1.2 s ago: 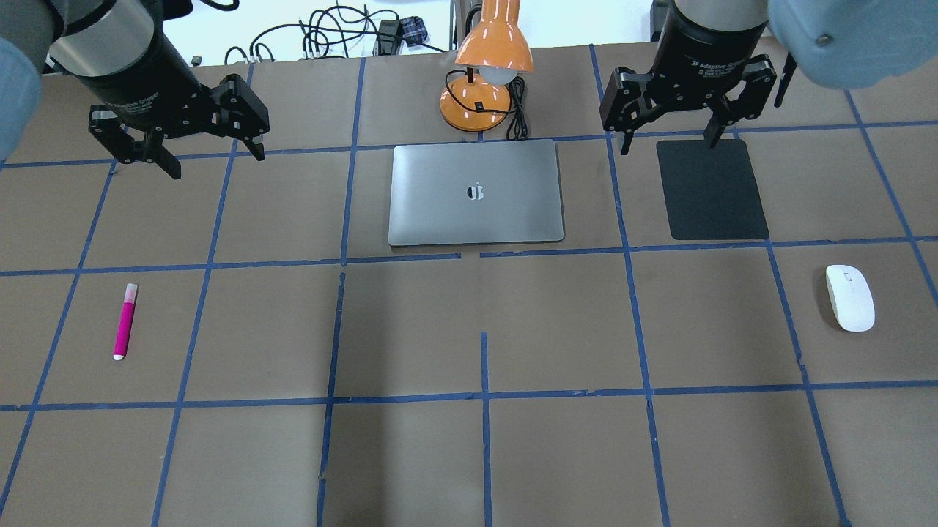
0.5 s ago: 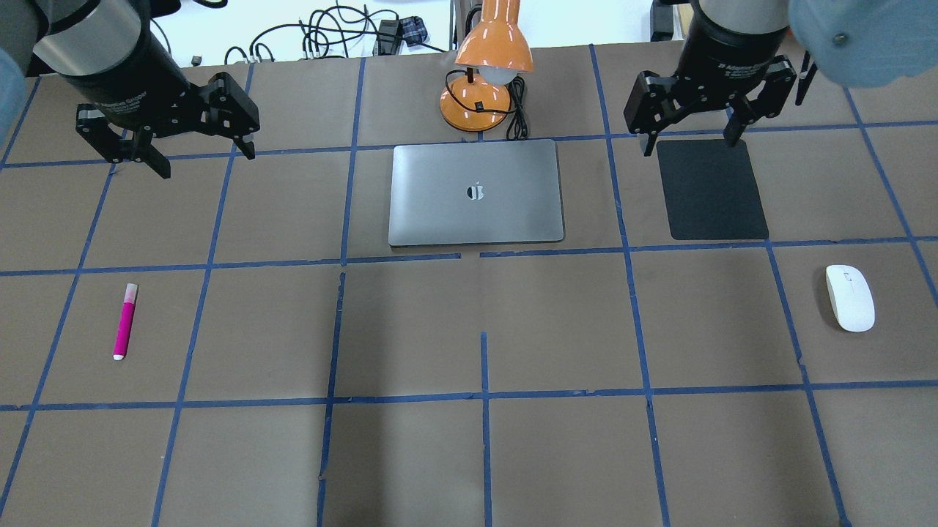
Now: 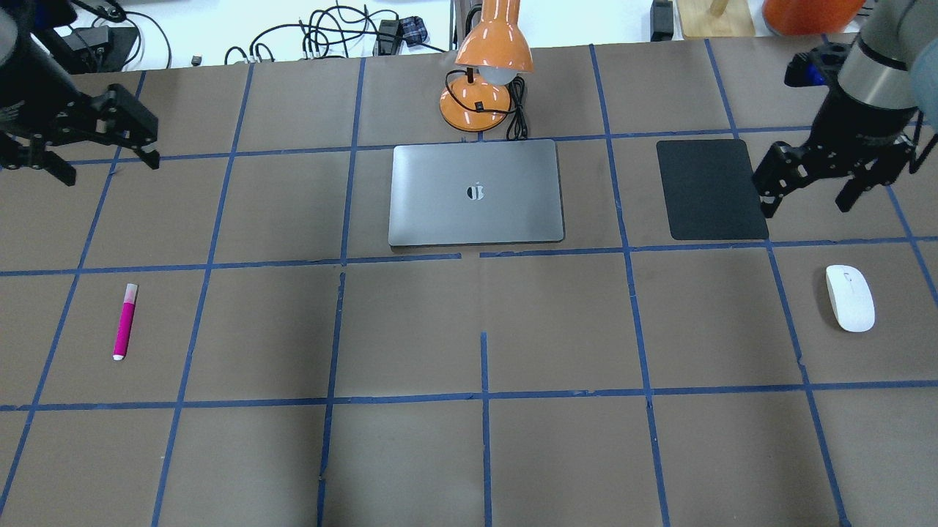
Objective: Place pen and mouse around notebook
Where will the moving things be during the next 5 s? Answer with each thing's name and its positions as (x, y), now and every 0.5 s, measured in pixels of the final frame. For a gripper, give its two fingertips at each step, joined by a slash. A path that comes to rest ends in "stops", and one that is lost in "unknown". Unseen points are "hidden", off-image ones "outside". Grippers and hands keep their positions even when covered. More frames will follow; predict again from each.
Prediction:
pink marker pen: (126, 322) (126, 322) (126, 322) (126, 322) (126, 322) (126, 322) (122, 318) (152, 297) (222, 259) (298, 243) (392, 263)
white computer mouse: (850, 297) (850, 297) (850, 297) (850, 297) (850, 297) (851, 297) (855, 278) (815, 216) (755, 174) (732, 176) (719, 181)
robot's left gripper: (81, 180)/(157, 165) (4, 252)/(72, 239) (63, 304)/(119, 299) (88, 321)/(138, 318) (97, 326)/(145, 323) (113, 328)/(139, 326) (119, 325)/(128, 324) (137, 306)/(147, 303) (228, 263)/(237, 257) (341, 246)/(348, 238) (440, 285)/(443, 275)
robot's right gripper: (766, 212)/(836, 207) (813, 281)/(875, 282) (817, 292)/(875, 292) (823, 293)/(877, 290) (831, 304)/(885, 299) (828, 306)/(877, 301) (841, 293)/(875, 289) (797, 222)/(833, 219) (733, 180)/(766, 177) (701, 185)/(734, 183) (698, 190)/(730, 188)

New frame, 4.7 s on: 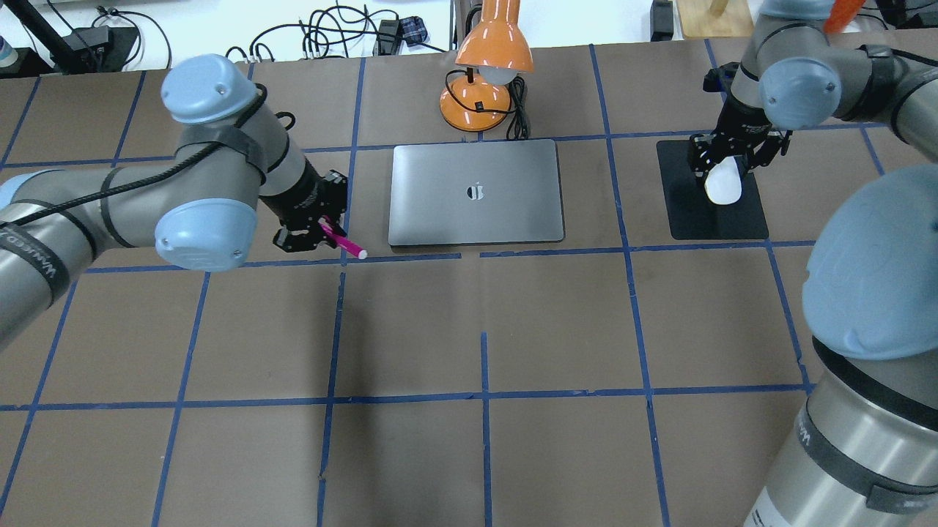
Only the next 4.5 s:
pink marker pen: (333, 237) (443, 285) (461, 293) (471, 297) stops
robot's left gripper: (395, 263)/(400, 254) (459, 296)/(461, 287) (472, 300)/(473, 291) (476, 303)/(477, 294) (472, 305)/(476, 263) (427, 283)/(453, 232) (312, 238)/(373, 203) (222, 182)/(295, 166) (221, 179)/(295, 170) (230, 176)/(304, 169)
robot's right gripper: (698, 188)/(731, 186) (697, 193)/(729, 191) (697, 175)/(748, 171) (687, 149)/(747, 140) (682, 158)/(757, 147) (653, 129)/(729, 115) (613, 146)/(687, 131) (628, 143)/(703, 130) stops

